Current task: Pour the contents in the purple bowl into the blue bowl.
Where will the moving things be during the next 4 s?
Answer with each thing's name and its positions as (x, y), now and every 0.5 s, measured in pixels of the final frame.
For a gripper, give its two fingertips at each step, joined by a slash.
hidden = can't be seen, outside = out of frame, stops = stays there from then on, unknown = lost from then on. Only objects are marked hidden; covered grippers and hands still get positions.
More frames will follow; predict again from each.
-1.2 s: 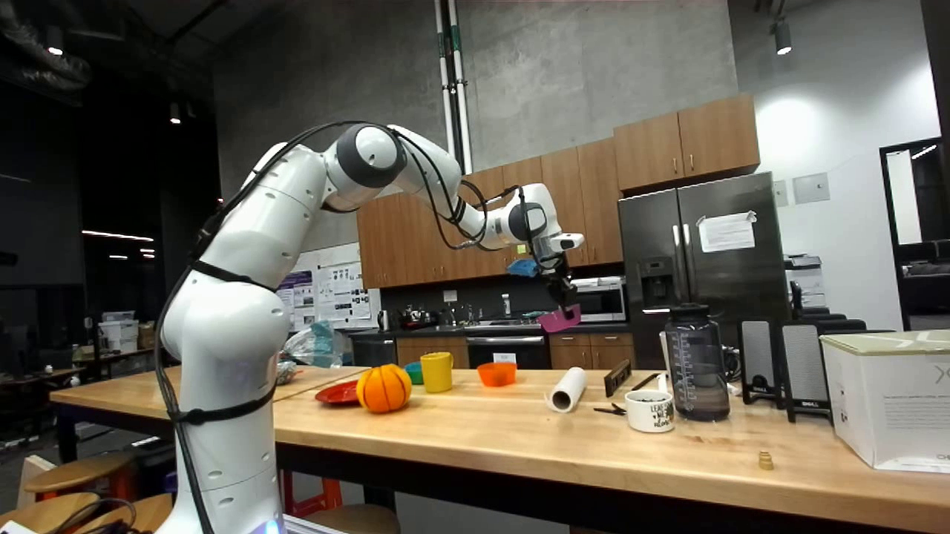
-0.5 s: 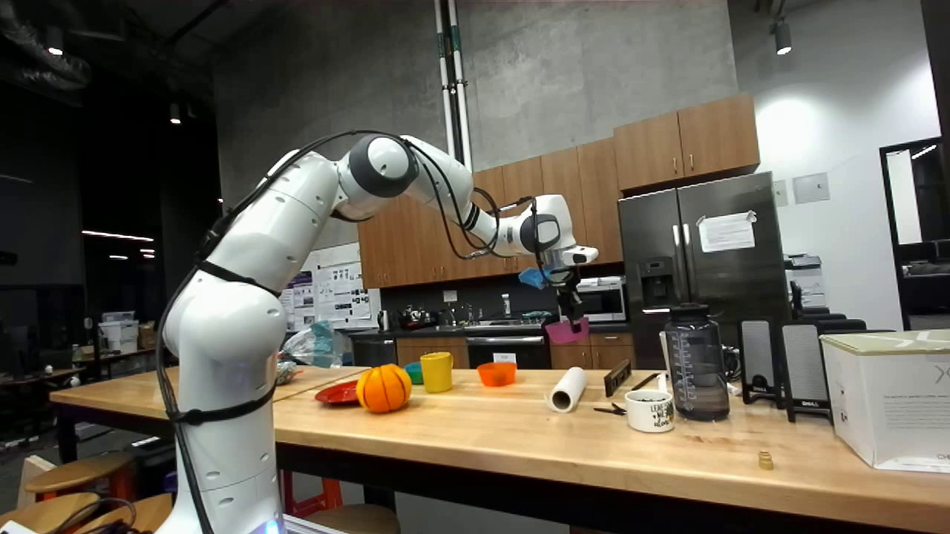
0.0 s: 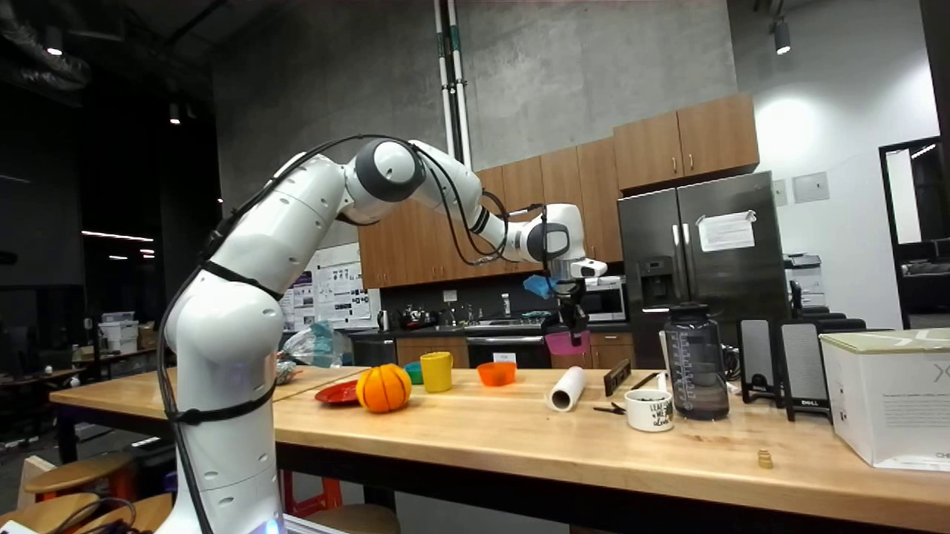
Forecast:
purple bowl: (567, 343) (556, 357) (548, 369) (543, 379) stops
gripper: (577, 345)/(577, 345) (566, 359)/(566, 358) (560, 373)/(560, 372) (555, 384)/(554, 384) (555, 386)/(549, 382) (560, 377)/(544, 369) (562, 358)/(539, 353) (548, 341)/(523, 339) (529, 332)/(501, 332)

